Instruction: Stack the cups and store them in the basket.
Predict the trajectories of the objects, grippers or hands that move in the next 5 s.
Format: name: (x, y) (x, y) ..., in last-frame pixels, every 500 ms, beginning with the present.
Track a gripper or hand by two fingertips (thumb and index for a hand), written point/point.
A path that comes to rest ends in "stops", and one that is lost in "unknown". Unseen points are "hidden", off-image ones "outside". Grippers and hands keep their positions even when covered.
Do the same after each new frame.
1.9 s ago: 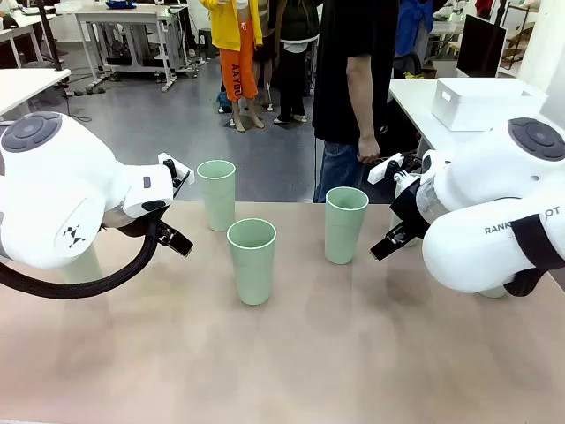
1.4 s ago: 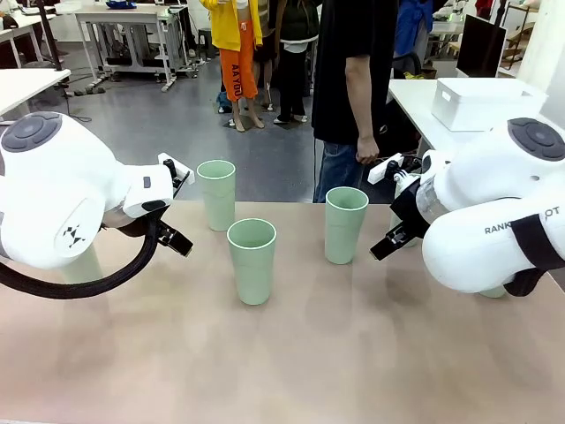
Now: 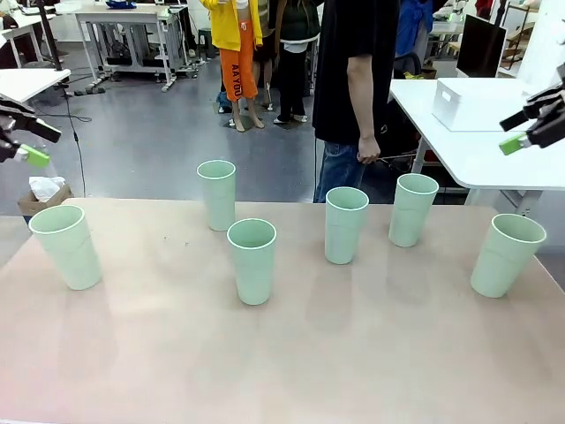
hand on the left: outside outside outside outside outside outside outside outside (278, 174)/(271, 174) (262, 183)/(255, 182) (259, 190)/(252, 190)
hand on the right: (359, 160)/(365, 163) (360, 160)/(366, 163) (359, 160)/(365, 163) (357, 160)/(363, 163) (357, 160)/(363, 163) (357, 160)/(363, 163) (350, 158)/(357, 160) (353, 155)/(358, 157) (352, 162)/(357, 163) (353, 179)/(359, 181) (360, 191)/(367, 193)
robot's left gripper: (48, 165)/(61, 140) (44, 173)/(60, 146) outside/(9, 142) outside outside stops
robot's right gripper: (500, 132)/(501, 151) (495, 147)/(504, 167) (547, 143)/(555, 160) outside outside outside stops

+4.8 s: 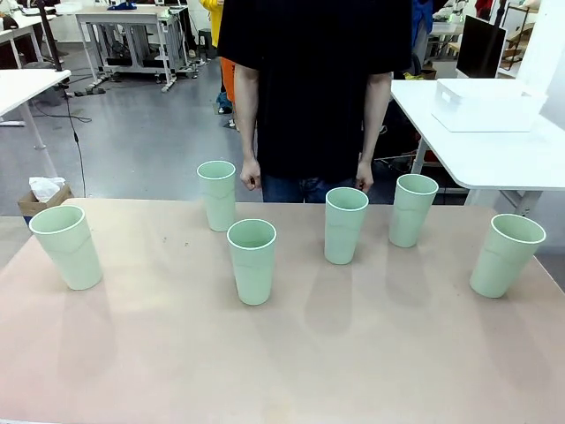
hand on the left: (259, 187)/(252, 187) (260, 195)/(253, 194) (261, 200)/(254, 198) (260, 196)/(254, 196) (256, 198)/(249, 197) (254, 197)/(248, 197) (252, 196)/(246, 196) (253, 197)/(247, 197) stops
hand on the right: (358, 188)/(364, 190) (365, 196)/(371, 197) (370, 201)/(376, 202) (367, 197)/(372, 199) (356, 190)/(362, 191) stops
robot's left gripper: outside outside outside outside outside outside outside outside/(8, 193) outside/(31, 204) (12, 236)/(45, 206) (19, 245)/(51, 215)
robot's right gripper: outside outside outside outside outside outside outside (558, 205)/outside (540, 215)/outside (531, 223)/(560, 245) (524, 227)/(551, 249)

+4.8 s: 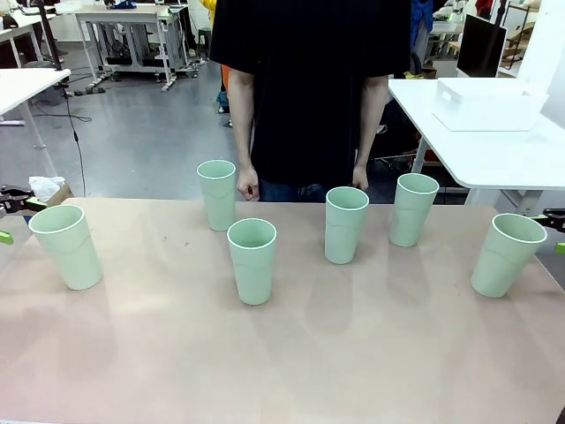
robot's left gripper: (14, 241)/(47, 211) (29, 253)/(57, 223) (40, 269)/(66, 239) (44, 273)/(69, 243) (50, 266)/(72, 237) (52, 266)/(75, 238) (55, 265)/(78, 238) (55, 265)/(79, 237) (57, 266)/(82, 239) (63, 270)/(89, 243) (72, 273)/(98, 245)
robot's right gripper: (528, 226)/(556, 248) (518, 231)/(543, 254) (508, 238)/(531, 261) (504, 241)/(528, 264) (504, 244)/(527, 267) (502, 246)/(526, 268) (495, 250)/(520, 272) (492, 252)/(518, 274) (486, 259)/(513, 280) (479, 264)/(506, 285) (472, 269)/(500, 290)

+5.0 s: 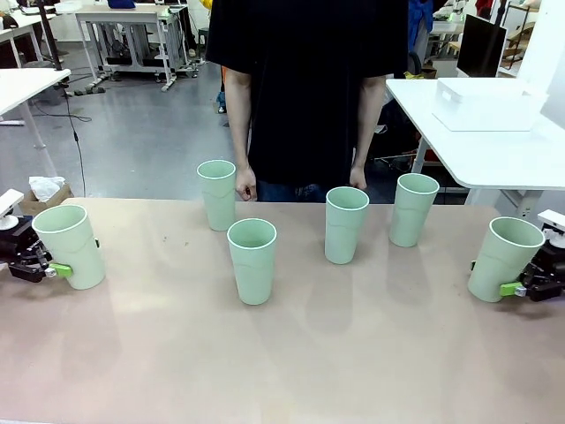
light green plastic cup: (72, 246) (72, 246) (72, 246) (72, 246) (73, 244) (72, 242) (70, 238) (74, 209) (79, 173) (86, 154) (97, 161)
light green plastic cup: (504, 259) (502, 260) (499, 260) (492, 258) (488, 256) (491, 255) (493, 250) (478, 226) (458, 197) (446, 182) (444, 185)
robot's left gripper: (72, 273)/(98, 245) (74, 271)/(99, 243) (74, 269)/(99, 241) (73, 265)/(98, 237) (82, 258)/(97, 240) (82, 253)/(94, 237) (74, 258)/(96, 234) (72, 217)/(91, 190) (78, 180)/(93, 148) (109, 179)/(121, 147) (112, 181)/(124, 150)
robot's right gripper: (472, 269)/(500, 290) (469, 269)/(497, 290) (467, 266)/(495, 287) (463, 261)/(491, 281) (463, 264)/(479, 276) (467, 264)/(480, 274) (465, 260)/(489, 277) (469, 210)/(488, 229) (435, 186)/(446, 207) (416, 185)/(425, 204) (417, 189)/(427, 207)

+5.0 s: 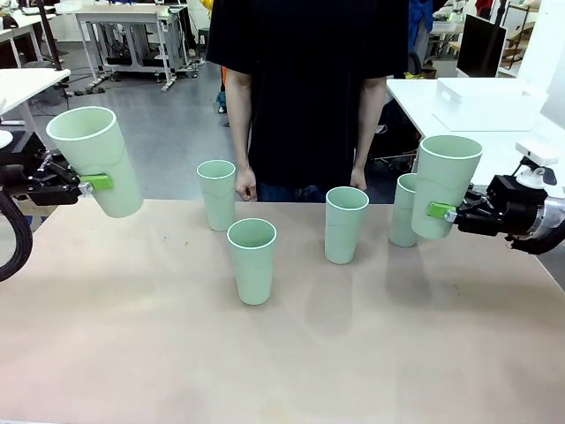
light green plastic cup: (217, 194) (217, 194) (217, 194) (217, 194) (217, 194) (154, 57) (86, 25) (72, 83) (84, 126) stops
light green plastic cup: (252, 261) (252, 261) (252, 261) (252, 261) (252, 261) (252, 261) (252, 261) (252, 261) (252, 261) (252, 261) (258, 250)
light green plastic cup: (344, 224) (344, 224) (344, 224) (344, 224) (344, 224) (344, 224) (344, 224) (344, 224) (344, 224) (344, 224) (352, 163)
light green plastic cup: (411, 209) (411, 209) (411, 209) (411, 209) (411, 209) (452, 70) (466, 52) (457, 112) (450, 149) (451, 154) (451, 155)
hand on the left: (254, 199)/(247, 198) (253, 199)/(246, 198) (261, 154)/(251, 157) (246, 150)/(234, 152) (237, 179)/(221, 187) outside (93, 5)/(42, 0) (103, 57)/(37, 51) (153, 132)/(80, 129) (249, 186)/(203, 197) (287, 205)/(254, 217)
hand on the right: (351, 188)/(358, 190) (350, 188)/(357, 190) (360, 162)/(363, 170) (383, 162)/(393, 169) (395, 187)/(413, 193) outside (438, 46)/(496, 17) (430, 85)/(483, 67) (402, 137)/(440, 135) (351, 170)/(363, 181) (347, 119)/(349, 134)

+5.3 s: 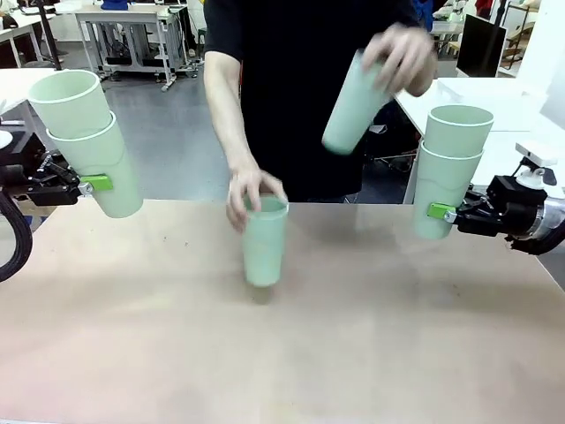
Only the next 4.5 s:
light green plastic cup: (264, 238) (157, 12) (58, 34) (62, 64) (66, 95) stops
light green plastic cup: (360, 102) (461, 32) (478, 71) (469, 98) (460, 125) stops
hand on the left: (286, 201)/(257, 210) (189, 0)/(150, 0) (92, 4)/(44, 0) (137, 14)/(103, 13) (183, 24)/(162, 26) (267, 170)/(258, 177) (270, 197)/(259, 203) (266, 200)/(256, 202) (259, 201)/(250, 201) (284, 198)/(277, 202)
hand on the right: (364, 55)/(365, 69) (438, 0)/(477, 0) (447, 37)/(501, 15) (440, 63)/(476, 43) (433, 88)/(450, 71) (369, 182)/(374, 189) (366, 199)/(373, 204) (360, 201)/(368, 204) (348, 193)/(352, 195) outside

